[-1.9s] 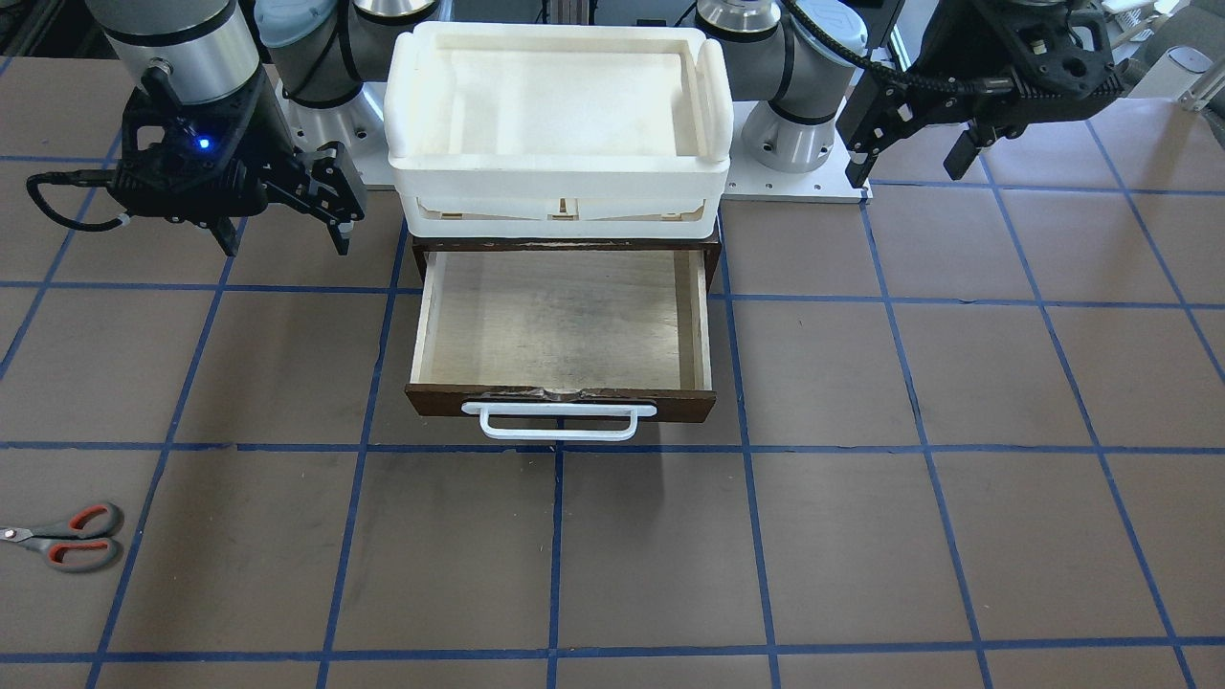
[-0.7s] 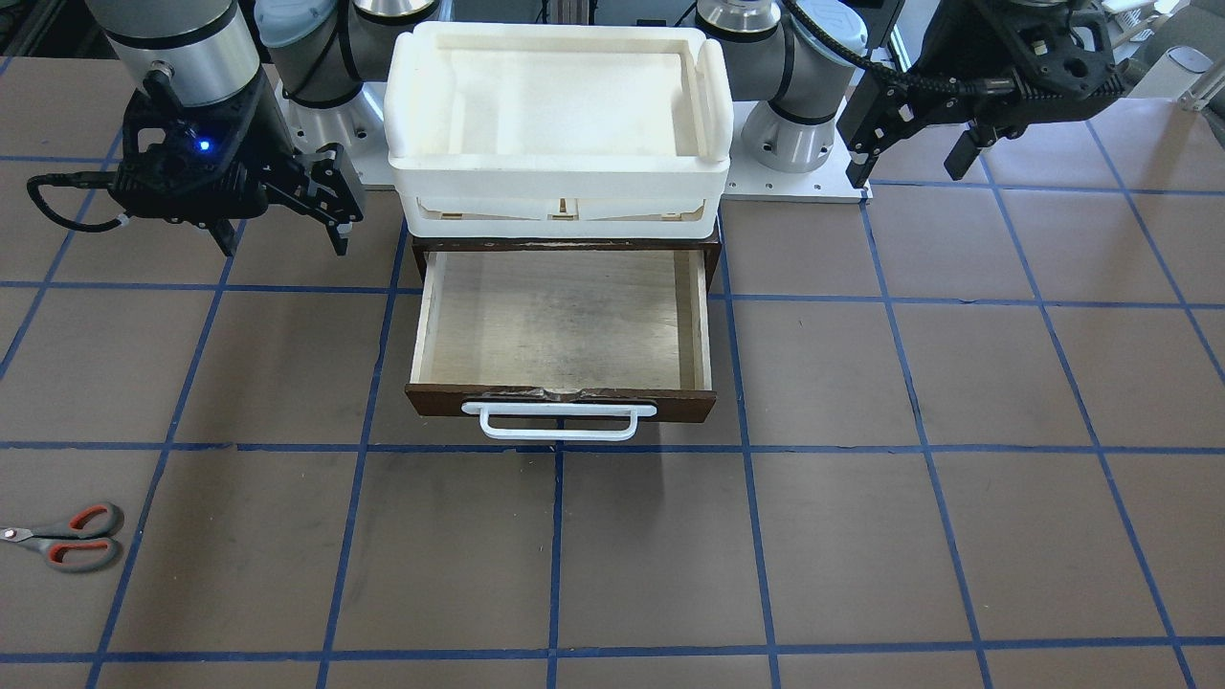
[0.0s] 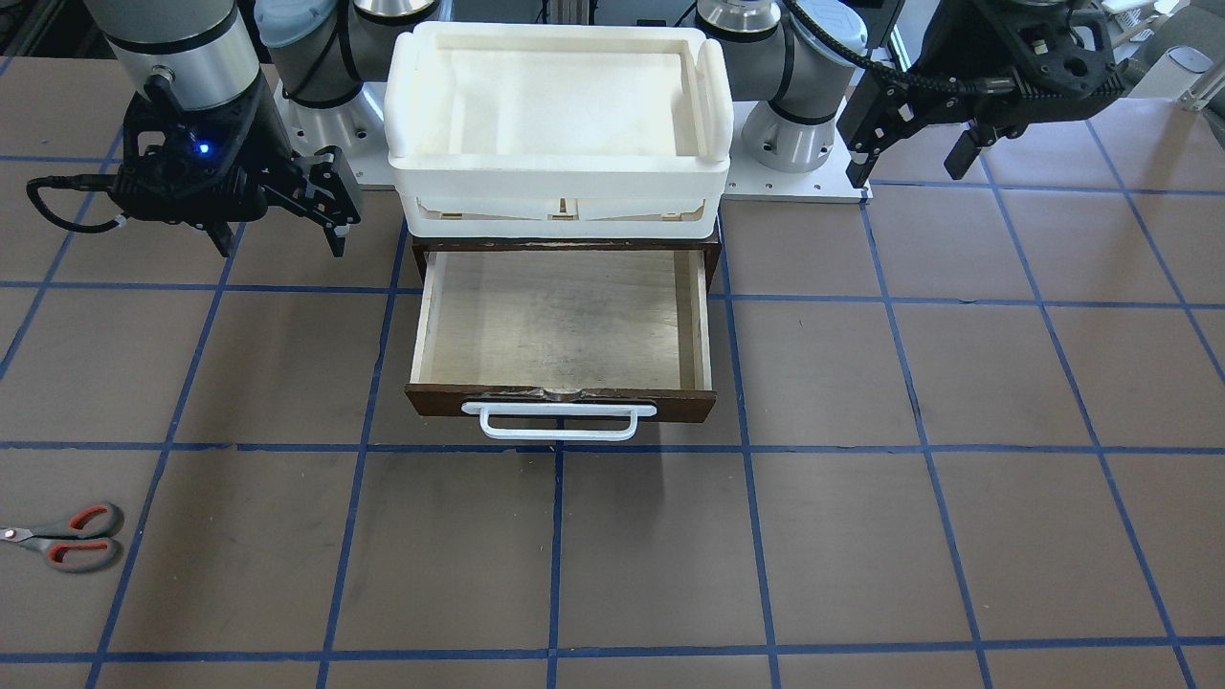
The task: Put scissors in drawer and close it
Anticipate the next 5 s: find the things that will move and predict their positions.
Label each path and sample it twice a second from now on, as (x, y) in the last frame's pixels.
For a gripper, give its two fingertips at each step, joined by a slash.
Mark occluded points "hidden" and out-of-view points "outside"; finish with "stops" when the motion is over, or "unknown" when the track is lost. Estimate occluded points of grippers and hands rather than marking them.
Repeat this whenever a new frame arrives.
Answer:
left gripper: (226, 256)/(339, 255) (224, 256)/(337, 256) (197, 272)/(311, 255) (153, 304)/(264, 261) (105, 355)/(203, 296) (59, 404)/(145, 329) outside outside outside outside outside

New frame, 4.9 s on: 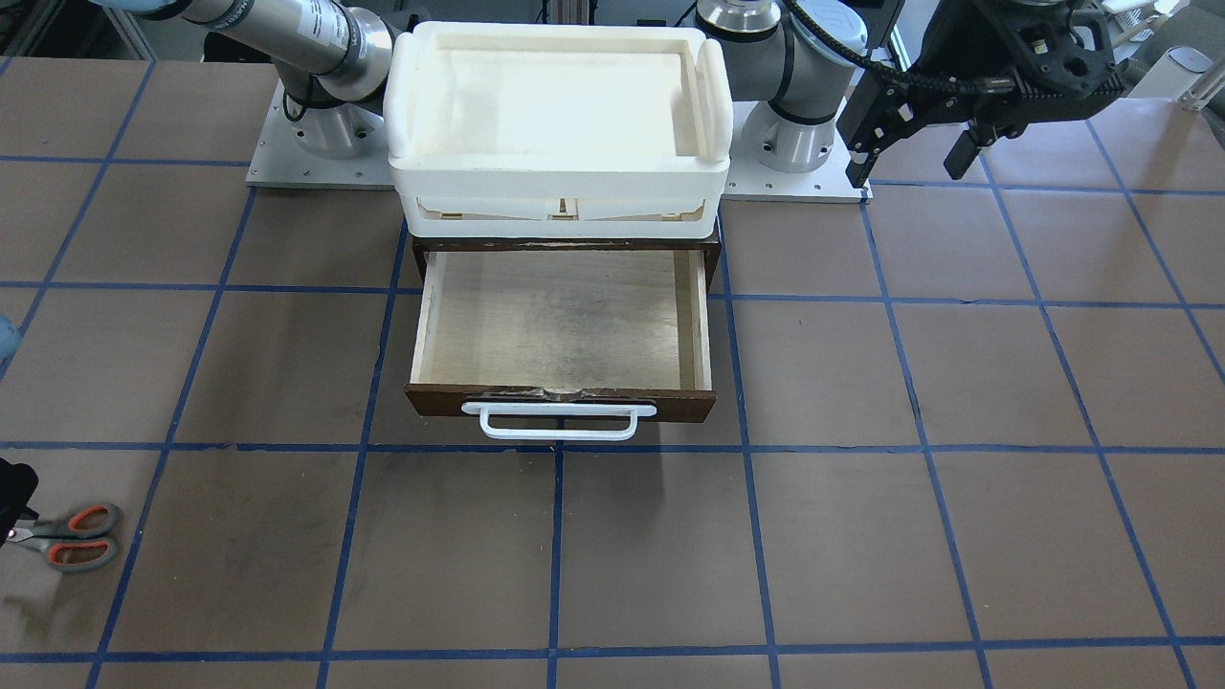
scissors with orange-grey handles: (42, 538) (42, 538) (47, 530) (53, 522) (67, 509) (134, 468) (282, 407) (400, 364) (476, 346) (552, 328) (561, 332)
left gripper: outside (25, 580)/(54, 509) (26, 566)/(49, 507) (26, 551)/(43, 504) (36, 531)/(48, 495) (102, 489)/(113, 452) (248, 427)/(258, 394) (370, 383)/(379, 353) (457, 363)/(463, 337) (544, 344)/(548, 321) (538, 349)/(544, 324)

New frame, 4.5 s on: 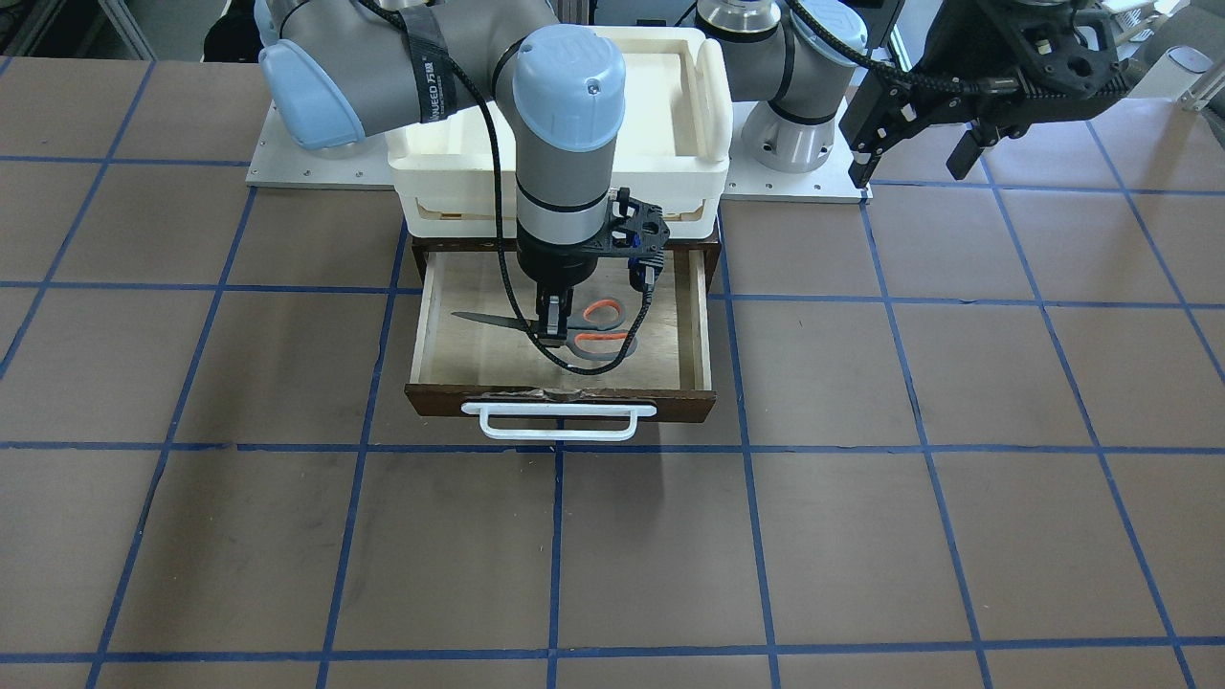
left gripper: (549, 343)/(553, 320) (537, 350)/(544, 324) (525, 357)/(534, 328) (513, 364)/(525, 333) (404, 353)/(467, 323) (293, 342)/(406, 314) (186, 322)/(301, 316) (183, 284)/(299, 278) (192, 256)/(308, 249) (218, 253)/(333, 245) (221, 254)/(335, 248)
right gripper: (857, 186)/(955, 178) (852, 182)/(949, 174) (846, 178)/(942, 170) (840, 174)/(936, 167) (837, 193)/(931, 184) (835, 213)/(927, 204) (840, 268)/(936, 256) (763, 344)/(864, 336) (693, 408)/(798, 403) (650, 438)/(753, 438) (625, 465)/(729, 465)

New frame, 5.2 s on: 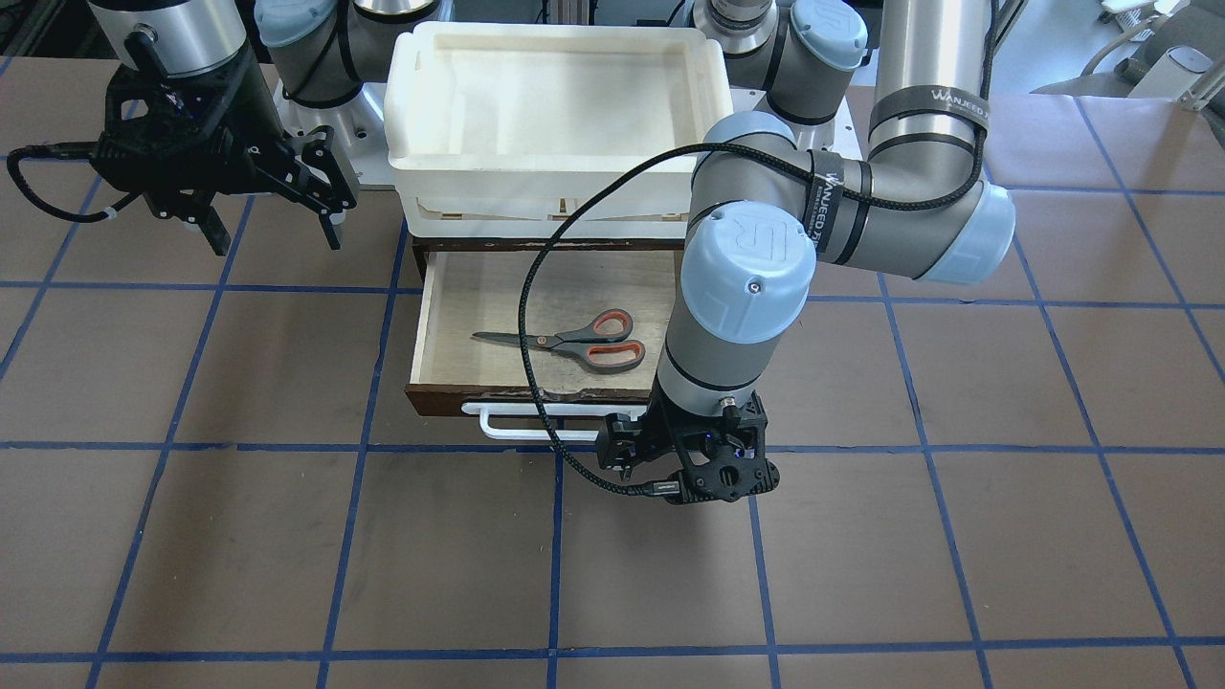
scissors with orange-grey handles: (570, 343) (570, 343) (570, 343) (570, 343) (570, 343) (571, 333) (572, 322) (575, 303) (576, 285) (576, 270) hidden
wooden drawer with white handle: (561, 333) (561, 333) (561, 333) (561, 333) (561, 333) (563, 326) (565, 318) (567, 300) (569, 285) (569, 272) (568, 262)
right gripper: (614, 477)/(720, 477) (605, 483)/(711, 483) (597, 487)/(702, 487) (594, 475)/(700, 475) (592, 463)/(697, 463) (595, 448)/(699, 448) (599, 433)/(702, 433) (600, 407)/(704, 407) (599, 385)/(702, 384) (596, 366)/(698, 363) (593, 351)/(693, 347)

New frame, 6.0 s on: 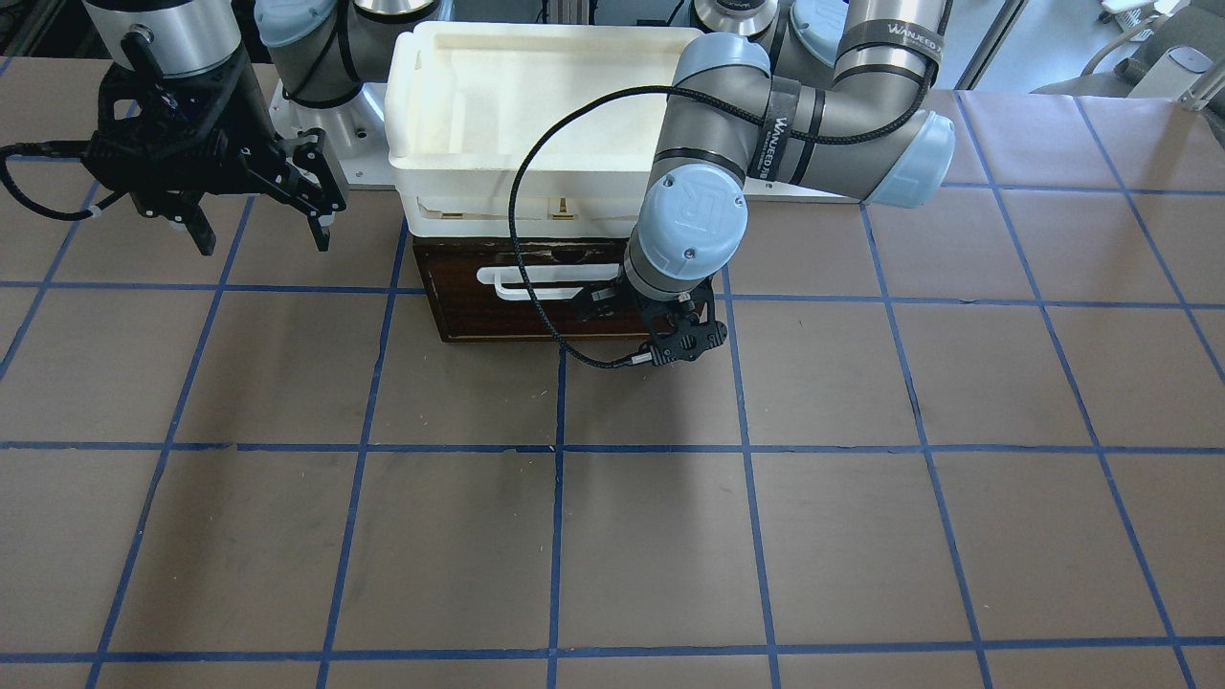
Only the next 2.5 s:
right gripper: (588, 322)/(683, 320) (602, 330)/(699, 328) (616, 338)/(714, 337) (629, 346)/(729, 346) (678, 290)/(781, 289) (725, 235)/(831, 234)

